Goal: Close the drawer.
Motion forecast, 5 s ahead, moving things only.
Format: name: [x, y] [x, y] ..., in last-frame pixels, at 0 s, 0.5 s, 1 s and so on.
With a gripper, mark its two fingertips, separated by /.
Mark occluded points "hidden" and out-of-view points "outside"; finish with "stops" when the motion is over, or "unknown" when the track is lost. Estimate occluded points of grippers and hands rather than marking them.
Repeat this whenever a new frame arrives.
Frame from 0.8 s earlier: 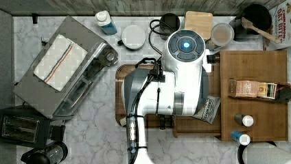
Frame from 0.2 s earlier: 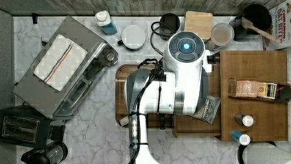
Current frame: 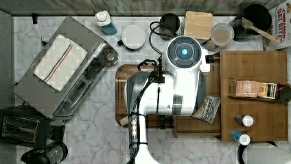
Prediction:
wooden drawer with black handle: [196, 96] [196, 96] [196, 96] [196, 96] [196, 96] [196, 96] [196, 96] [196, 96] [202, 96] [215, 96] [230, 96]
grey bag of chips: [199, 106] [199, 106] [199, 106] [199, 106] [199, 106] [199, 106] [199, 106] [199, 106] [205, 106] [217, 106] hidden
gripper: [174, 73]/[171, 70] [165, 78]/[162, 76] [147, 80]/[144, 78] [137, 76]/[133, 76] [140, 85]/[137, 84] [144, 91]/[140, 91] [144, 91]/[141, 91] [150, 93]/[146, 93] [162, 95]/[159, 95] [177, 95]/[174, 96] [198, 95]/[195, 96]

